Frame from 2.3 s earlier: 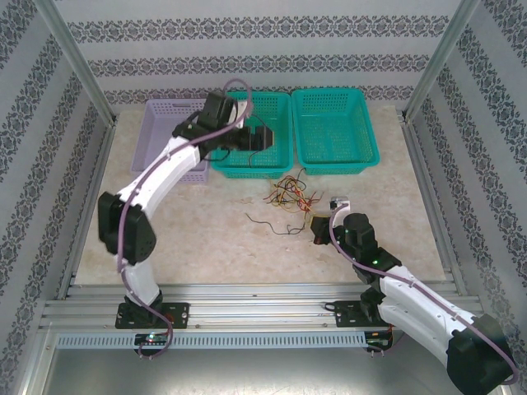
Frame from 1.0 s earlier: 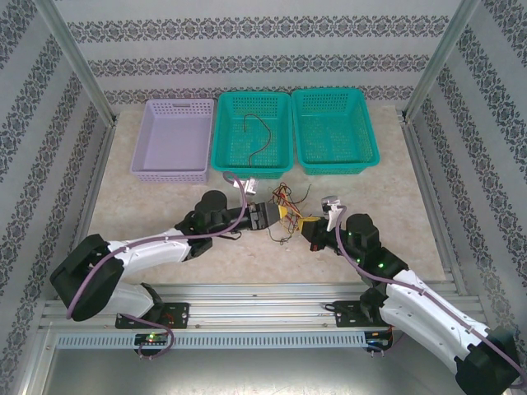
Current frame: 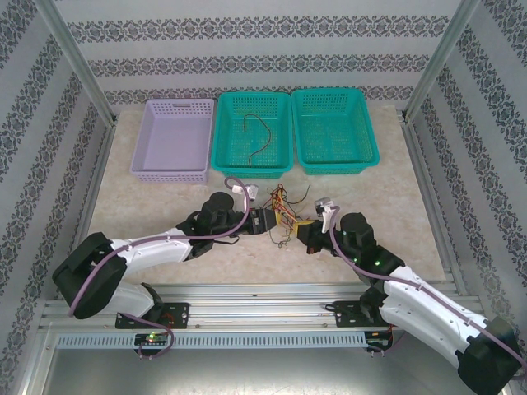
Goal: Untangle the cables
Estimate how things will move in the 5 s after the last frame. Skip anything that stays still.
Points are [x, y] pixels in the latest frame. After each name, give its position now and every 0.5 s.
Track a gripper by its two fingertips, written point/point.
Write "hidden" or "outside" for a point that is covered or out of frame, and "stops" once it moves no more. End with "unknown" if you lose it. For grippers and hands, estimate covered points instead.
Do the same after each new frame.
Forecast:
yellow cable: [284, 211] [283, 211] [282, 211] [281, 211] [281, 211] [275, 217] [287, 211] [281, 212] [276, 214] [271, 213] [255, 202]
red cable: [282, 207] [281, 210] [281, 210] [281, 210] [280, 210] [270, 214] [302, 221] [294, 222] [287, 224] [286, 222] [291, 222]
orange-yellow cable: [282, 208] [281, 210] [281, 210] [280, 210] [279, 211] [273, 221] [276, 225] [274, 227] [272, 228] [267, 228] [267, 226]
yellow cable: [289, 215] [287, 215] [287, 215] [286, 215] [286, 215] [284, 217] [299, 206] [294, 207] [290, 208] [286, 209] [287, 213]
red cable: [283, 208] [282, 211] [282, 211] [281, 211] [281, 211] [276, 219] [294, 207] [287, 208] [281, 210] [279, 211] [286, 214]
black cable: [281, 231] [279, 232] [278, 232] [277, 232] [277, 232] [268, 228] [276, 217] [271, 217] [267, 217] [265, 221] [267, 222]
black cable: [287, 198] [286, 199] [286, 199] [286, 199] [285, 199] [273, 204] [291, 193] [286, 198] [281, 202] [279, 205] [284, 211]
robot's left gripper: [274, 217]/[280, 217] [275, 214]/[280, 214] [270, 209]/[277, 209] [271, 210]/[275, 210] [272, 213]/[275, 213] [262, 212]/[262, 212] [211, 186]/[211, 186] [244, 205]/[253, 206] [271, 219]/[282, 220] [278, 217]/[278, 217] [232, 190]/[232, 190]
robot's right gripper: [294, 226]/[294, 226] [291, 225]/[291, 225] [291, 226]/[291, 226] [291, 226]/[291, 226] [290, 226]/[290, 226] [299, 220]/[299, 220] [327, 217]/[327, 217] [311, 221]/[311, 221] [302, 220]/[302, 220] [299, 220]/[299, 220] [324, 218]/[324, 218]

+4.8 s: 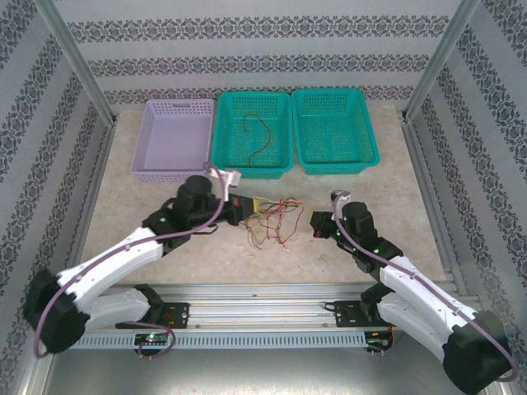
yellow cable: [266, 211] [240, 188] [193, 161] [157, 132] [168, 134] [172, 141] [183, 146] [190, 132] [177, 138] stops
red cable: [285, 220] [301, 225] [299, 217] [303, 213] [301, 218] [298, 221] [297, 221] [294, 222] [287, 223] [284, 228] [283, 229]
orange-yellow cable: [260, 227] [278, 224] [263, 228] [265, 202] [257, 200] [255, 200] [254, 199] [253, 200] [253, 203] [258, 207] [258, 208]
yellow cable: [281, 210] [296, 219] [296, 213] [298, 203] [294, 204] [293, 205] [292, 205] [290, 206] [287, 209] stops
red cable: [278, 211] [299, 219] [299, 210] [300, 202] [295, 204] [293, 206] [292, 206] [289, 206] [282, 208] stops
black cable: [263, 225] [273, 217] [278, 216] [283, 204] [280, 209] [278, 210] [277, 211] [275, 210] [269, 210] stops
black cable: [276, 210] [297, 214] [295, 202] [303, 192] [301, 195] [299, 196] [298, 196] [296, 197] [292, 198] stops
robot's left gripper: [257, 202]/[257, 202] [202, 177]/[202, 177] [158, 147]/[158, 147] [140, 131]/[140, 131] [152, 122]/[152, 122] [174, 139]/[174, 139] [163, 141]/[187, 132] [153, 143]/[180, 128] [225, 201]/[250, 198] [270, 210]/[294, 214] [268, 212]/[289, 217]
robot's right gripper: [313, 215]/[313, 215] [332, 222]/[332, 222] [333, 221]/[333, 221] [333, 224]/[333, 224] [328, 223]/[328, 223] [322, 226]/[322, 226] [320, 227]/[320, 227] [317, 227]/[317, 227] [308, 226]/[308, 226] [304, 229]/[304, 229] [304, 229]/[304, 229]

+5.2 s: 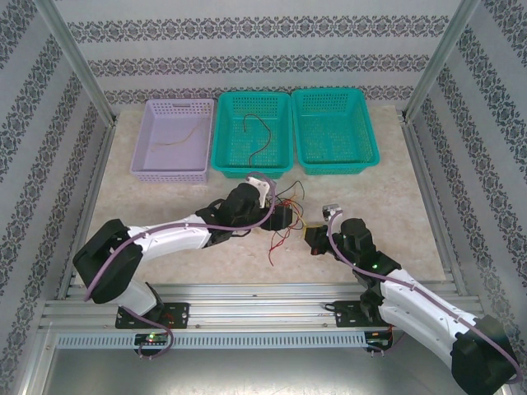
red cable: [283, 229] [283, 229] [282, 227] [280, 225] [277, 224] [276, 223] [275, 221] [273, 219] [261, 211] [207, 175] [208, 145]
orange-yellow cable: [258, 208] [258, 208] [259, 225] [260, 242] [261, 249] [260, 249] [260, 249] [259, 251] [258, 259] [257, 253] [257, 250]
yellow cable: [290, 212] [290, 212] [290, 210] [291, 207] [290, 206] [290, 206] [288, 209] [286, 213] [282, 216] [296, 209] [301, 207]
red cable: [282, 212] [282, 212] [285, 216] [287, 219] [288, 221] [288, 221] [286, 222] [282, 224] [278, 222] [295, 212] [301, 208]
black cable: [270, 213] [270, 213] [271, 216] [271, 218] [272, 219] [273, 220] [274, 224] [275, 231] [271, 235] [276, 219] [277, 214]
black cable: [288, 199] [288, 199] [285, 202] [283, 204] [282, 205] [282, 205] [280, 206] [278, 209] [275, 207] [300, 199] [308, 196]
robot's left gripper: [273, 209]/[291, 213] [281, 212]/[286, 213] [264, 193]/[264, 193] [193, 130]/[193, 130] [222, 175]/[237, 177] [254, 213]/[270, 218] [268, 219]/[273, 221] [265, 203]/[265, 203] [238, 189]/[238, 189] [193, 155]/[193, 155] [174, 114]/[174, 114]
robot's right gripper: [304, 229]/[304, 229] [304, 229]/[304, 229] [306, 224]/[306, 224] [318, 224]/[318, 224] [317, 225]/[317, 225] [317, 224]/[317, 224] [317, 225]/[317, 225] [316, 226]/[316, 226] [308, 215]/[308, 215] [317, 216]/[317, 216] [330, 224]/[330, 224]

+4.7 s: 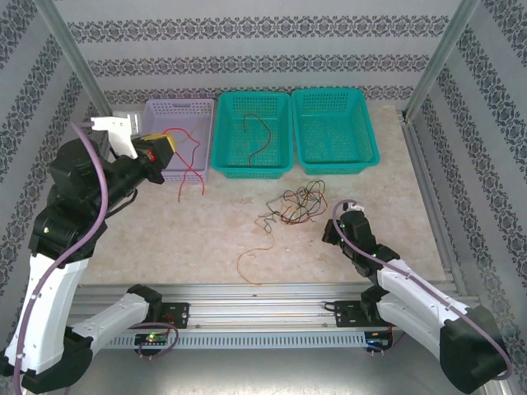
red cable: [186, 161] [223, 135] [245, 133] [261, 145] [264, 147] [261, 146] [257, 145] stops
orange-yellow cable: [257, 250] [257, 250] [257, 250] [257, 250] [257, 250] [257, 250] [257, 250] [257, 250] [257, 250] [256, 240] [243, 194]
black cable: [310, 197] [308, 196] [305, 196] [302, 196] [300, 197] [300, 197] [300, 197] [300, 197] [300, 197] [299, 198] [296, 201]
robot's left gripper: [172, 136]/[172, 136] [194, 100]/[194, 100] [232, 103]/[232, 103] [246, 122]/[246, 122] [239, 117]/[257, 118] [235, 130]/[259, 132] [250, 212]/[270, 216] [272, 204]/[293, 208] [278, 202]/[290, 205] [283, 200]/[283, 200] [231, 130]/[231, 130]

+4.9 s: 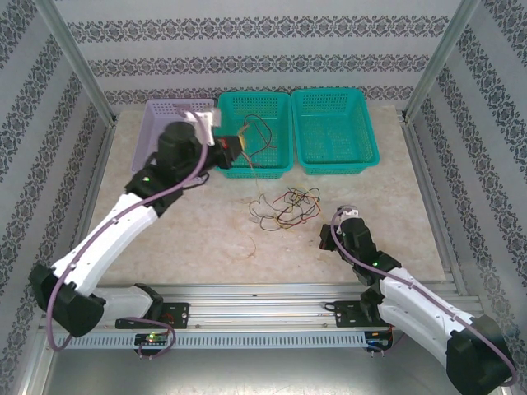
orange-yellow cable: [251, 199] [211, 172] [172, 145] [167, 142] [171, 144] [175, 146] [179, 148] stops
yellow cable: [296, 208] [296, 209] [296, 209] [293, 210] [289, 211] [286, 213] [284, 215] [285, 218] [285, 221] [283, 222] [281, 223]
red cable: [295, 209] [294, 209] [293, 209] [291, 210] [288, 210] [285, 211] [282, 211] stops
black cable: [296, 202] [292, 200] [287, 198] [285, 197] [283, 197] [281, 198] [279, 198] [278, 199] stops
robot's left gripper: [242, 140]/[242, 140] [161, 69]/[161, 69] [141, 45]/[141, 45] [140, 39]/[140, 39] [163, 88]/[166, 88] [169, 115]/[185, 110] [227, 143]/[245, 140] [259, 194]/[272, 192] [273, 196]/[280, 194] [267, 205]/[277, 205] [257, 208]/[267, 211]
robot's right gripper: [324, 227]/[324, 227] [325, 227]/[325, 227] [323, 226]/[323, 226] [318, 223]/[318, 223] [316, 225]/[316, 225] [315, 223]/[315, 223] [309, 224]/[309, 224] [307, 225]/[307, 225] [306, 225]/[306, 225] stops

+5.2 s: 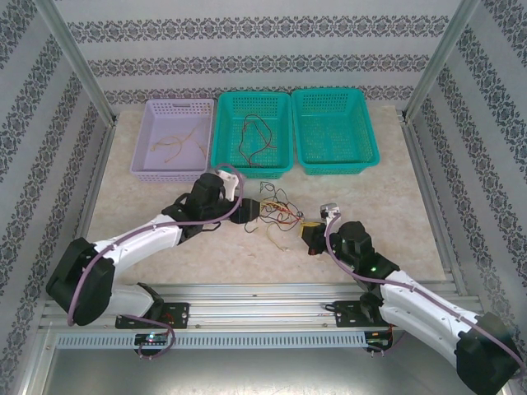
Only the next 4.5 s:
yellow cable: [280, 223] [279, 225] [278, 226] [277, 228] [276, 230] [276, 230] [276, 230] [278, 219] [281, 197] [285, 189]
red cable: [281, 214] [279, 215] [278, 216] [277, 218] [275, 219] [274, 222] [272, 225] [275, 223] [277, 215] [278, 212]
robot's left gripper: [248, 203]/[260, 207] [251, 202]/[263, 208] [257, 210]/[268, 218] [241, 193]/[256, 204] [250, 208]/[264, 221] [255, 211]/[268, 225] [262, 214]/[266, 218] [266, 216]/[266, 216] [265, 196]/[265, 196] [267, 195]/[267, 195]
robot's right gripper: [301, 226]/[301, 226] [298, 228]/[298, 228] [297, 229]/[297, 229] [292, 233]/[292, 233] [291, 233]/[291, 233] [287, 238]/[287, 238] [285, 238]/[285, 238] [287, 235]/[289, 233] [300, 221]/[311, 217] [280, 227]/[288, 225]

